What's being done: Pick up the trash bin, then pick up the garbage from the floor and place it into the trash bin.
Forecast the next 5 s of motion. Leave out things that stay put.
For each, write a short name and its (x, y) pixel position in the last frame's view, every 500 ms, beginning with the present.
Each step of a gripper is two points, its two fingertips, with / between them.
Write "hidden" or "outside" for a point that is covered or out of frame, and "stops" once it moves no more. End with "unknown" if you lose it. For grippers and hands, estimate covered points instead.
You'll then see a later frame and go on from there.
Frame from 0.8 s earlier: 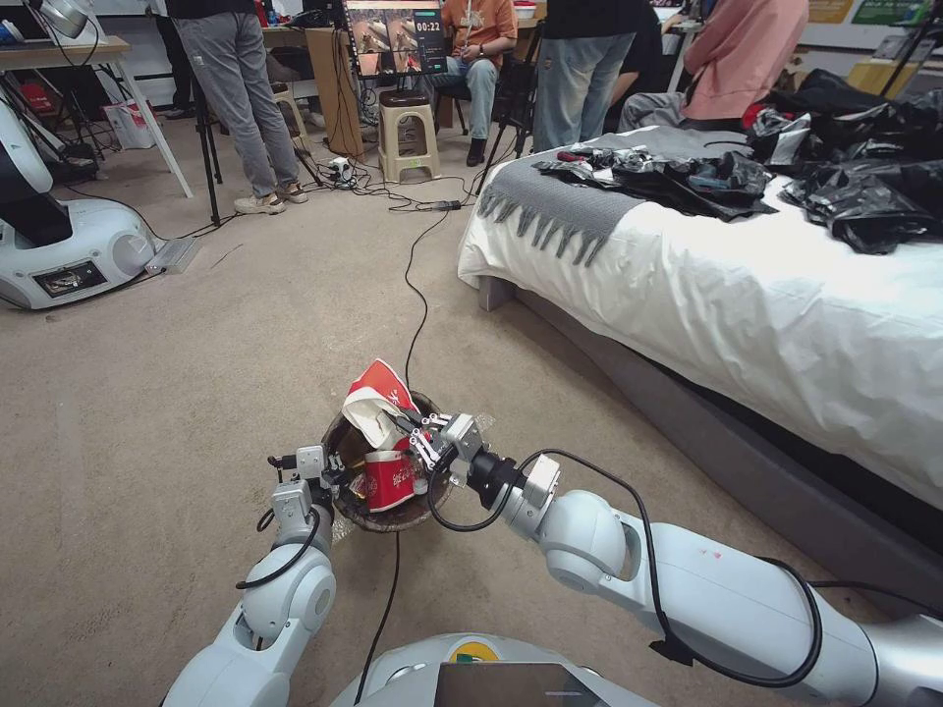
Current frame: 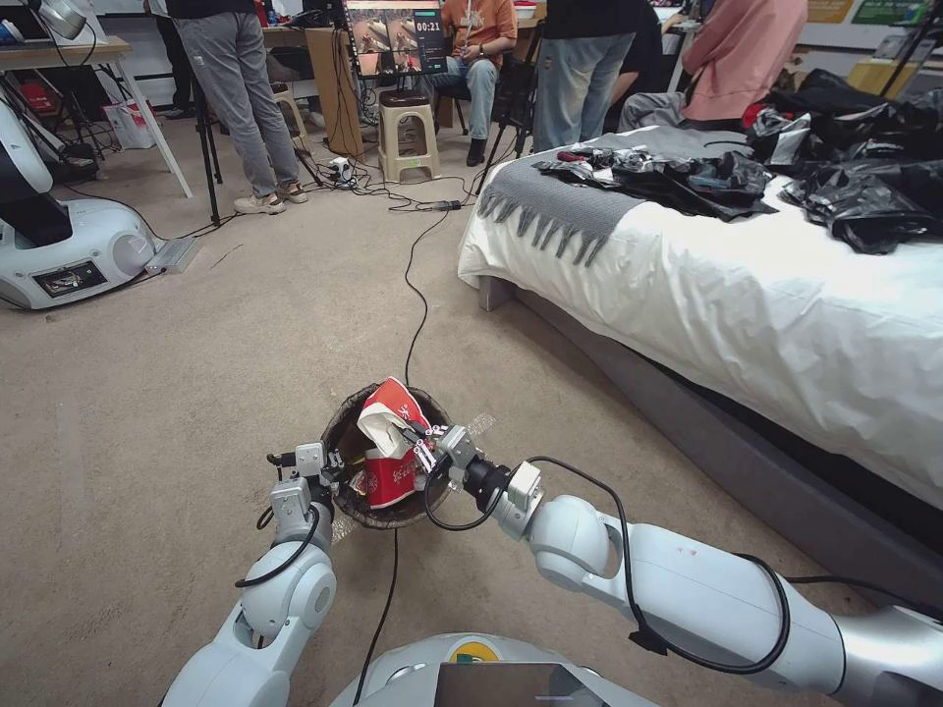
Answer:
red and white paper bowl: (392, 418) (389, 470) (395, 479) (393, 477) (389, 476) (389, 475) (390, 475) (389, 475) (387, 476) (389, 476) (400, 475)
robot's right gripper: (396, 423)/(394, 425) (405, 407)/(382, 431) (422, 373)/(375, 415) (582, 288)/(525, 296) (635, 345)/(578, 349) (621, 391)/(566, 394) (605, 395)/(550, 398) (602, 391)/(547, 394) stops

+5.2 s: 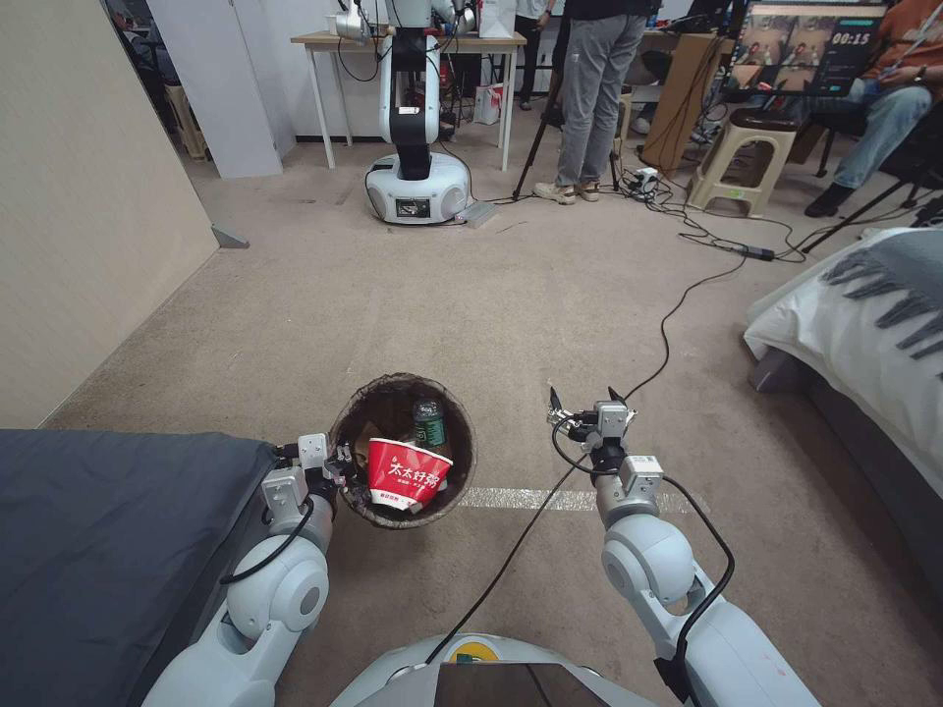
dark round trash bin: (402, 452) (424, 468) (429, 483) (432, 490) stops
red and white paper bowl: (407, 474) (429, 490) (435, 501) (437, 507) stops
robot's left gripper: (340, 430)/(340, 430) (371, 447)/(371, 447) (378, 466)/(378, 466) (382, 475)/(383, 475) (383, 478)/(383, 478) (385, 479)/(385, 479) (390, 477)/(407, 471) (367, 460)/(411, 445) (303, 410)/(362, 404) (291, 419)/(355, 416) (302, 435)/(366, 431)
robot's right gripper: (605, 388)/(550, 388) (613, 385)/(557, 384) (599, 385)/(544, 384) (591, 387)/(537, 385) (586, 386)/(533, 384) (583, 386)/(529, 384) (582, 389)/(529, 388) (580, 393)/(526, 390) (602, 383)/(547, 379) (651, 381)/(590, 376) (662, 398)/(598, 392)

